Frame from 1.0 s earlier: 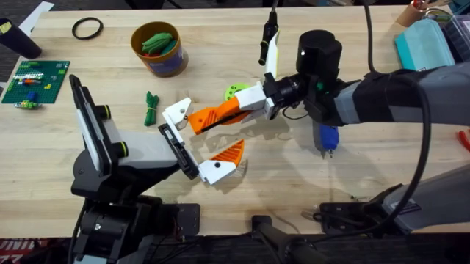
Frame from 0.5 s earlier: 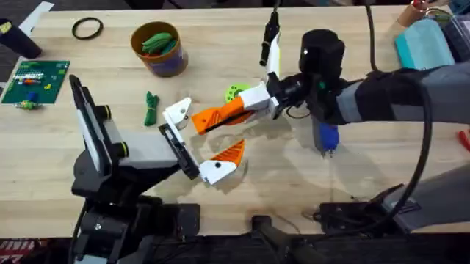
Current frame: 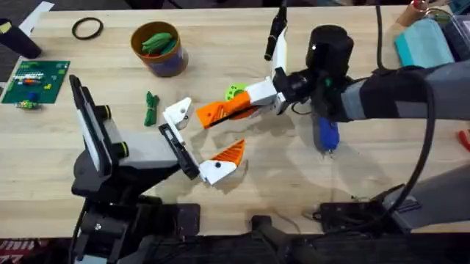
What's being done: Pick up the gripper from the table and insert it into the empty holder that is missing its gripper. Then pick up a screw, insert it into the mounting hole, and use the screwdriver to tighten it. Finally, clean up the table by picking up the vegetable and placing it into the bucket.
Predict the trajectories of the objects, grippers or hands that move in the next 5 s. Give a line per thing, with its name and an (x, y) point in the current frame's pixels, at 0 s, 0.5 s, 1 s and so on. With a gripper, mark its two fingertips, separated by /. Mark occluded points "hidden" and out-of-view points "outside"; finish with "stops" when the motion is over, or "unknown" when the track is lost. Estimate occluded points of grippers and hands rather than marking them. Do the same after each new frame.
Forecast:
orange gripper finger: (216, 113) (215, 111) (215, 112) (217, 113) (217, 114) (211, 120) (210, 119) (209, 118) (205, 117) (202, 116) (199, 114)
robot's left gripper: (218, 108)/(243, 140) (218, 108)/(243, 141) (222, 112)/(245, 146) stops
robot's right gripper: (228, 111)/(228, 111) (228, 109)/(228, 109) (228, 109)/(228, 109) (228, 110)/(228, 110) (229, 112)/(229, 112) (224, 117)/(224, 117) (223, 117)/(223, 117) (219, 113)/(219, 113) (215, 114)/(215, 114) (211, 112)/(211, 112) (209, 110)/(209, 110)

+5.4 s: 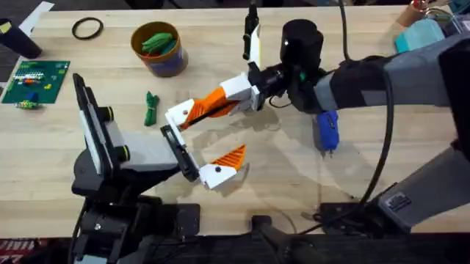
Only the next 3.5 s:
robot's right gripper: (206, 107)/(206, 107) (203, 108)/(203, 108) (203, 108)/(203, 108) (203, 108)/(203, 108) (202, 108)/(202, 108) (202, 107)/(202, 107) (192, 96)/(203, 115) (197, 89)/(209, 107)

